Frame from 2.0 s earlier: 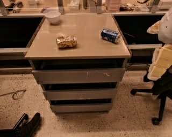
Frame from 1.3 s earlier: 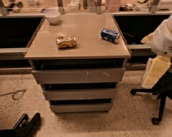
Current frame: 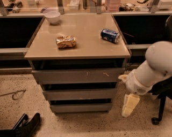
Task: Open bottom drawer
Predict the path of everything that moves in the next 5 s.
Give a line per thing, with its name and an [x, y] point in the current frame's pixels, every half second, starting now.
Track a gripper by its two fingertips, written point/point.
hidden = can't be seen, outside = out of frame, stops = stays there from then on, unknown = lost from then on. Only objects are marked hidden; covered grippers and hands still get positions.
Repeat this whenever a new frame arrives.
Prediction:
robot gripper with yellow fingers: [119, 78]/[124, 115] [111, 87]/[115, 122] [108, 89]/[110, 122] [106, 93]/[107, 125] [102, 97]/[103, 128] [99, 101]/[100, 130] [98, 103]/[98, 131] [95, 104]/[95, 131] [95, 103]/[94, 130] [96, 102]/[92, 128] [96, 102]/[91, 125]

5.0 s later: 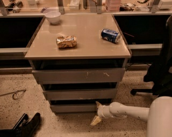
robot gripper with yellow fingers: [96, 102]/[91, 125] [95, 101]/[91, 123] [95, 100]/[90, 121] [94, 99]/[89, 119] [93, 99]/[88, 119] [92, 100]/[88, 120] [93, 101]/[88, 121] [92, 103]/[89, 124] [92, 105]/[90, 127] [92, 105]/[89, 128] [92, 106]/[89, 128]

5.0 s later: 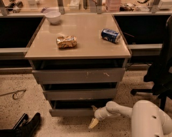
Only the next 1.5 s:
grey bottom drawer: [81, 109] [80, 111] [80, 114] [80, 114]
robot gripper with yellow fingers: [92, 106]/[89, 128] [93, 110]/[90, 132] [95, 115]/[92, 136] [94, 116]/[92, 136]

